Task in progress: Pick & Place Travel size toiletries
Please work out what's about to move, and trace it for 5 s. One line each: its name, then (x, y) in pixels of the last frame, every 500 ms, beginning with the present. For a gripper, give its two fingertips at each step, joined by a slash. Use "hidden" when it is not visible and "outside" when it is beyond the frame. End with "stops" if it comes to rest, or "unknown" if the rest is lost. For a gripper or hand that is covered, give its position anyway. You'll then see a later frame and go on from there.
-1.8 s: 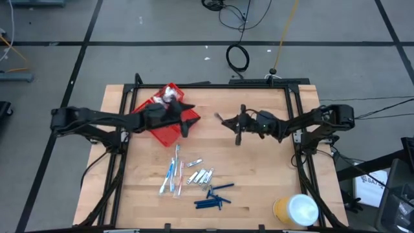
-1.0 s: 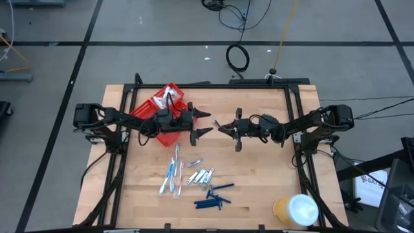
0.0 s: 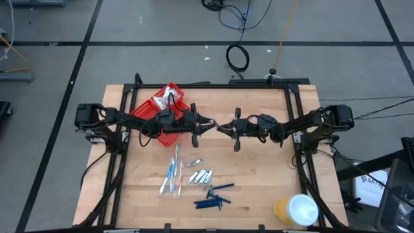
silver nail clipper: (216, 125) (216, 125) (216, 125) (200, 117) (179, 108) hidden hidden hidden hidden hidden hidden
robot's left gripper: (215, 121)/(215, 124) (216, 120)/(216, 124) (218, 116)/(219, 127) (218, 121)/(218, 122) (181, 107)/(182, 108) (143, 107)/(144, 107) (139, 109)/(141, 110) (138, 111)/(144, 114) (143, 101)/(153, 106) (171, 107)/(177, 116) (176, 111)/(180, 121)
robot's right gripper: (217, 129)/(217, 128) (217, 129)/(217, 128) (217, 129)/(217, 128) (217, 129)/(217, 128) (217, 132)/(219, 123) (217, 130)/(219, 121) (217, 130)/(219, 121) (217, 130)/(219, 121) (216, 139)/(217, 130) (202, 163)/(200, 153) (199, 166)/(197, 158)

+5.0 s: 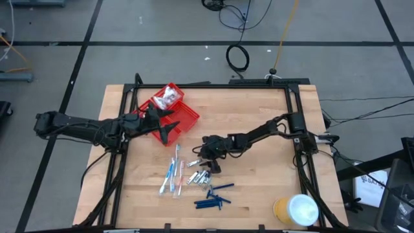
silver nail clipper: (194, 162) (195, 162) (204, 151) (213, 134) (215, 129) (215, 130) (214, 131) (194, 119) hidden hidden hidden
robot's left gripper: (176, 111)/(180, 121) (176, 111)/(180, 121) (176, 112)/(181, 122) (183, 114)/(187, 124) (202, 119)/(205, 130) (218, 124)/(220, 135) (219, 131)/(220, 135) (202, 117)/(203, 119) (156, 109)/(157, 110) (143, 114)/(146, 115) (142, 113)/(150, 116)
robot's right gripper: (199, 166)/(197, 158) (201, 163)/(200, 159) (205, 155)/(205, 154) (218, 128)/(218, 126) (218, 130)/(218, 128) (218, 131)/(218, 130) (218, 132)/(218, 131) stops

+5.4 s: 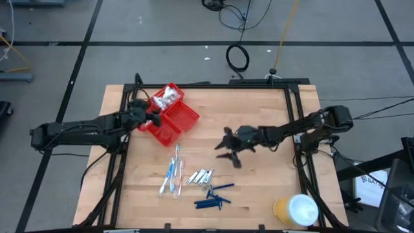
silver nail clipper: (209, 175) (209, 175) (208, 174) (207, 167) (209, 165) (211, 166) (213, 166) (213, 166) (212, 164) (208, 154) (210, 136)
silver nail clipper: (208, 183) (208, 183) (207, 179) (207, 170) (209, 167) (212, 171) (212, 174) stops
silver nail clipper: (204, 178) (204, 178) (201, 176) (197, 171) stops
silver nail clipper: (199, 176) (199, 176) (197, 175) (193, 171) stops
robot's left gripper: (152, 104)/(161, 108) (155, 104)/(164, 107) (157, 107)/(165, 111) (157, 107)/(165, 111) (157, 107)/(165, 111) (157, 107)/(165, 111) (157, 107)/(165, 111) (157, 107)/(165, 111) (157, 107)/(165, 111) (161, 106)/(168, 111) (189, 119)/(192, 129)
robot's right gripper: (216, 157)/(214, 150) (207, 180)/(205, 173) (209, 173)/(208, 167) (209, 169)/(209, 163) (215, 166)/(214, 160) (221, 175)/(219, 169) (212, 172)/(211, 165) (217, 167)/(216, 160) (218, 164)/(218, 163) (211, 152)/(211, 151) (208, 136)/(208, 135)

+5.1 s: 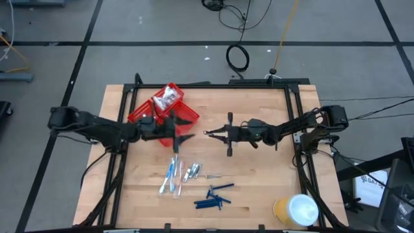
silver nail clipper: (210, 133) (212, 134) (212, 135) (209, 133) (195, 122) hidden hidden hidden hidden hidden hidden
robot's left gripper: (194, 123)/(196, 135) (210, 128)/(211, 140) (212, 134)/(212, 147) (212, 136)/(212, 137) (198, 120)/(198, 122) (150, 109)/(151, 110) (142, 110)/(146, 112) (141, 109)/(149, 112) (149, 106)/(157, 109) (161, 106)/(168, 110) (162, 106)/(169, 110)
robot's right gripper: (209, 134)/(209, 133) (210, 136)/(210, 134) (210, 137)/(210, 135) (210, 137)/(210, 135) (213, 137)/(215, 125) (215, 135)/(217, 123) (215, 135)/(217, 123) (215, 138)/(216, 126) (218, 176)/(216, 165) (217, 181)/(216, 171) (219, 176)/(218, 175)

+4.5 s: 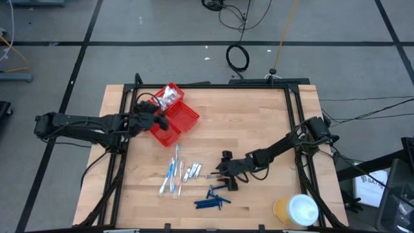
silver nail clipper: (213, 177) (213, 176) (211, 156) (209, 138) (213, 136) (214, 137) (214, 137) hidden hidden hidden hidden
robot's left gripper: (161, 106)/(168, 110) (162, 106)/(169, 110) (165, 106)/(172, 110) (186, 114)/(190, 121) (208, 134)/(206, 143) (215, 132)/(214, 141) (216, 134)/(216, 143) (216, 135)/(216, 136) (197, 117)/(197, 118) (155, 109)/(157, 109) (144, 111)/(147, 113)
robot's right gripper: (217, 181)/(216, 171) (219, 176)/(218, 175) (216, 152)/(216, 151) (212, 139)/(212, 138) (216, 138)/(216, 137) (216, 138)/(216, 137) (215, 139)/(215, 138) (215, 139)/(215, 137) (215, 140)/(216, 131) (215, 140)/(216, 131) (215, 137)/(216, 128)

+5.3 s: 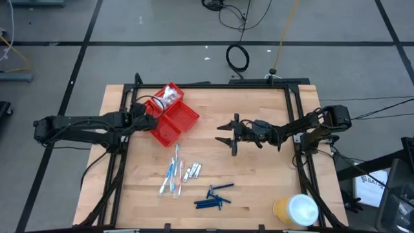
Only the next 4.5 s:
silver nail clipper: (197, 171) (197, 171) (200, 172) (204, 174) (204, 172) (203, 171) (202, 166) (203, 148) (211, 131) (210, 132)
robot's left gripper: (142, 111)/(149, 114) (146, 109)/(153, 112) (150, 109)/(157, 111) (150, 109)/(157, 111) (150, 109)/(157, 111) (151, 109)/(158, 111) (151, 109)/(158, 111) (168, 107)/(173, 112) (186, 124)/(188, 132) (206, 126)/(207, 134)
robot's right gripper: (215, 137)/(216, 128) (206, 159)/(205, 150) (200, 174)/(197, 166) (210, 174)/(207, 167) (211, 174)/(208, 166) (211, 168)/(209, 164) (211, 165)/(210, 164) (207, 143)/(207, 142) (214, 133)/(214, 132) (214, 133)/(214, 132)

